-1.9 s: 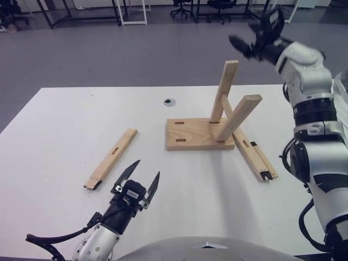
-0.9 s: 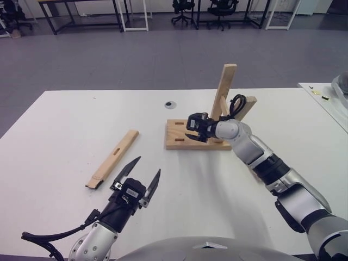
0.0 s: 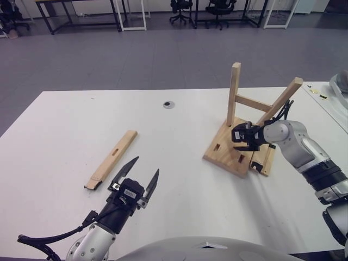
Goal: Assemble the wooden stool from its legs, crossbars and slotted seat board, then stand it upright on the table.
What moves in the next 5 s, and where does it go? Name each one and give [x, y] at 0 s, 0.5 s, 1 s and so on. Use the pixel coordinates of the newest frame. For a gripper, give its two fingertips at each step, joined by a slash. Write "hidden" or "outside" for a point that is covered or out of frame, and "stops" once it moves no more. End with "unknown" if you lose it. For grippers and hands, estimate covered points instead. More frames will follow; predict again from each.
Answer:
wooden stool seat with two legs: [245, 125] [234, 144] [233, 138] [228, 132] [223, 125] [220, 120] stops
long slotted wooden leg: [264, 147] [264, 148] [264, 148] [264, 148] [264, 148] [264, 148] [260, 146] [257, 144] [254, 141] [253, 141] [250, 140]
short wooden crossbar: [269, 160] [270, 162] [270, 162] [270, 162] [270, 162] [269, 161] [266, 161] [262, 160] [262, 159] [262, 159] [256, 156]
left gripper: [139, 156]/[159, 169] [142, 155]/[162, 168] [145, 158]/[165, 171] [144, 159]/[164, 172] [142, 160]/[162, 172] [141, 161]/[161, 173] [142, 161]/[161, 173] [142, 162]/[161, 174] [146, 164]/[165, 176] [148, 166]/[168, 178] [149, 165]/[168, 177]
right gripper: [233, 147]/[238, 130] [217, 167]/[209, 149] [260, 179]/[246, 158] [260, 165]/[252, 144] [260, 150]/[258, 130] [259, 141]/[263, 122] [259, 153]/[259, 136] [259, 165]/[256, 149] [262, 163]/[254, 148] [273, 165]/[258, 151] [267, 160]/[254, 148]

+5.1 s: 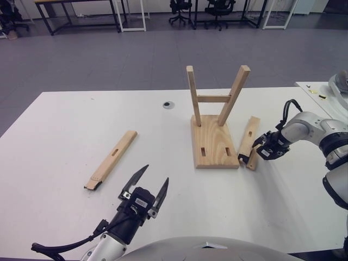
long slotted wooden leg: [249, 140] [241, 137] [235, 129] stops
short wooden crossbar: [255, 155] [261, 160] [252, 146] [209, 113] [188, 102] [185, 104] [160, 109] [119, 116] [104, 118] [104, 116] [102, 134]
left gripper: [149, 165]/[169, 177] [148, 179]/[166, 189] [129, 151]/[146, 158] [161, 117]/[174, 122] [176, 103]/[188, 108] [176, 104]/[187, 107] [151, 109]/[160, 112] [111, 115]/[118, 119] [97, 115]/[102, 119] [99, 111]/[102, 115] [99, 125]/[100, 131]
right gripper: [265, 158]/[252, 147] [264, 164]/[257, 155] [251, 151]/[248, 142] [211, 119]/[208, 109] [191, 109]/[188, 98] [187, 110]/[185, 99] [189, 116]/[187, 104] [193, 128]/[192, 112] [191, 136]/[192, 120] [185, 141]/[189, 126] [188, 143]/[193, 129]

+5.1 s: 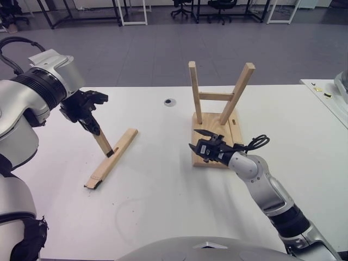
short wooden crossbar: [101, 139] [101, 138] [106, 137] [109, 135] [111, 133] [112, 132] [111, 132] [113, 132] [111, 133] stops
left gripper: [98, 129]/[99, 135] [99, 128]/[100, 135] [103, 127]/[104, 134] [106, 125]/[107, 132] [109, 123]/[110, 130] [110, 122]/[111, 129] [110, 122]/[110, 129] [111, 123]/[112, 130] [110, 124]/[110, 131] [110, 123]/[111, 130] [109, 126]/[110, 133]

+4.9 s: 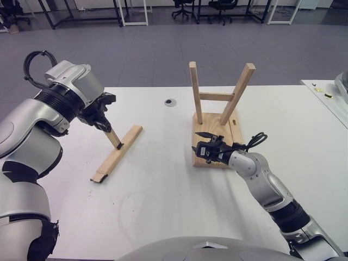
long slotted wooden leg: [117, 153] [112, 155] [113, 152] [117, 145] stops
short wooden crossbar: [111, 134] [108, 136] [110, 133] [114, 128] [114, 128] [113, 129] [113, 129] [114, 128] [115, 128] [114, 127] [113, 130]
left gripper: [109, 126]/[110, 133] [107, 128]/[108, 135] [109, 126]/[109, 133] [113, 122]/[111, 129] [114, 122]/[111, 134] [117, 118]/[113, 135] [126, 91]/[128, 111] [74, 99]/[78, 118] [83, 126]/[86, 142] [94, 138]/[99, 153] [97, 143]/[102, 156]
right gripper: [191, 146]/[195, 133] [191, 146]/[195, 132] [190, 145]/[194, 131] [188, 143]/[192, 128] [187, 141]/[192, 126] [188, 139]/[192, 125] [187, 140]/[192, 126] [190, 143]/[194, 129] [189, 145]/[192, 130] [190, 143]/[192, 129] [190, 143]/[191, 127]

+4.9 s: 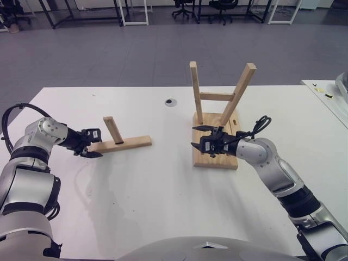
long slotted wooden leg: [116, 146] [116, 148] [143, 135] [148, 107] [199, 69] [221, 56] [226, 69] [232, 89] [238, 107] [246, 116] [240, 120]
short wooden crossbar: [113, 130] [111, 130] [148, 115] [151, 75] [181, 35] [196, 22] [199, 45] [202, 80] [206, 109] [215, 119] [210, 123]
left gripper: [98, 141]/[103, 156] [96, 148]/[100, 159] [123, 133]/[130, 145] [126, 107]/[135, 117] [154, 88]/[166, 96] [168, 82]/[180, 90] [167, 92]/[178, 100] [162, 107]/[171, 117] [157, 118]/[165, 129] [156, 116]/[162, 127] [157, 115]/[163, 126]
right gripper: [191, 143]/[192, 128] [188, 141]/[189, 126] [208, 99]/[221, 96] [216, 77]/[222, 79] [248, 43]/[234, 56] [256, 29]/[240, 45] [248, 46]/[242, 53] [241, 73]/[243, 70] [237, 96]/[245, 85] [244, 108]/[251, 96] [238, 113]/[245, 101]

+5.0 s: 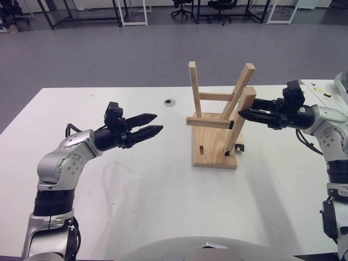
wooden stool seat with two legs: [218, 119] [218, 119] [218, 119] [218, 119] [218, 119] [218, 119] [218, 119] [213, 123] [210, 125] [209, 119] [209, 119]
long slotted wooden leg: [240, 120] [244, 123] [247, 122] [245, 115] [246, 123] [246, 122] [244, 121] [241, 135] [236, 136] [233, 129] [233, 129]
short wooden crossbar: [210, 123] [213, 125] [215, 126] [213, 118] [215, 125] [215, 123] [214, 123] [211, 133] [206, 134] [204, 127] [204, 127]
left gripper: [157, 115]/[163, 126] [159, 116]/[164, 127] [161, 118]/[167, 129] [162, 118]/[167, 129] [161, 119]/[167, 130] [162, 119]/[168, 130] [162, 120]/[168, 132] [161, 120]/[167, 132] [163, 117]/[170, 128] [161, 117]/[169, 128] [153, 122]/[162, 129]
right gripper: [238, 113]/[245, 101] [244, 117]/[251, 104] [247, 115]/[253, 102] [245, 108]/[251, 97] [246, 116]/[253, 104] [246, 114]/[253, 103] [244, 114]/[251, 102] [243, 134]/[252, 123] [235, 135]/[247, 122] [233, 156]/[235, 143] [231, 138]/[241, 130]

